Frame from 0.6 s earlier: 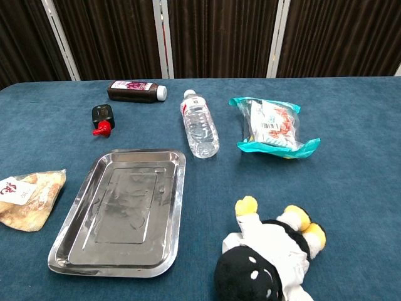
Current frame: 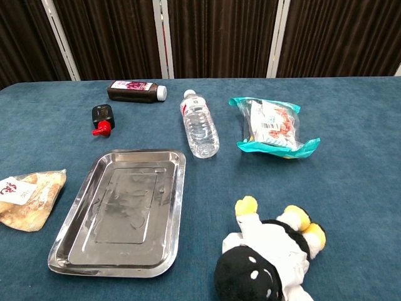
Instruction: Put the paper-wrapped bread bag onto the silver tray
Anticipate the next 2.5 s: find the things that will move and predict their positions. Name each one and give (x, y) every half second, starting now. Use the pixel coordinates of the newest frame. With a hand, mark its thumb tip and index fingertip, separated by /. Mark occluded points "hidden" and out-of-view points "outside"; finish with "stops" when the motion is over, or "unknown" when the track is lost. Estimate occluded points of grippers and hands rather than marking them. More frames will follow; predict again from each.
wrapped bread bag with white label: (27, 200) (27, 200) (14, 203) (24, 125) (93, 179) (117, 209)
five-fingered robot hand: outside (0, 210)/(16, 161) (7, 214)/(7, 186) (19, 135)/(16, 104) (82, 167)/(96, 128) (33, 159)/(56, 77)

